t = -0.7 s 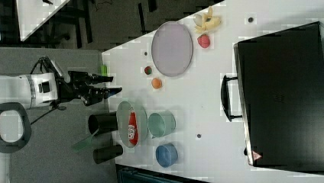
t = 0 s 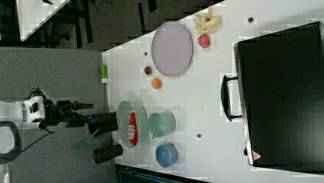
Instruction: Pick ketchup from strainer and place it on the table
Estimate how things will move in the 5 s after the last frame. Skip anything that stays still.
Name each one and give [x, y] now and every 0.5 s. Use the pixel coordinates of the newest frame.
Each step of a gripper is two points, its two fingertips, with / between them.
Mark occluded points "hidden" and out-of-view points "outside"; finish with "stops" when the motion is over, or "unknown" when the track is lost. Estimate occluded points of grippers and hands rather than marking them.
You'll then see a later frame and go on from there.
red ketchup bottle: [133, 128] [133, 128] [133, 128] [133, 128] [133, 127] [133, 127] [125, 125] [110, 123] [124, 105] [144, 84] [164, 92]
black two-finger gripper: [93, 106]/[101, 118] [93, 122]/[100, 128] [100, 134]/[107, 135] [125, 133]/[132, 133] [128, 133]/[135, 133] [131, 132]/[137, 132] [124, 131]/[130, 131] [108, 129]/[115, 130] [120, 112]/[129, 113] [140, 91]/[150, 94] [159, 99]/[169, 102]

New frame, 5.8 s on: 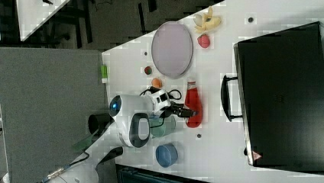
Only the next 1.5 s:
black two-finger gripper: [190, 110]/[198, 113] [150, 98]/[160, 107] [110, 87]/[122, 102] [88, 81]/[101, 99]

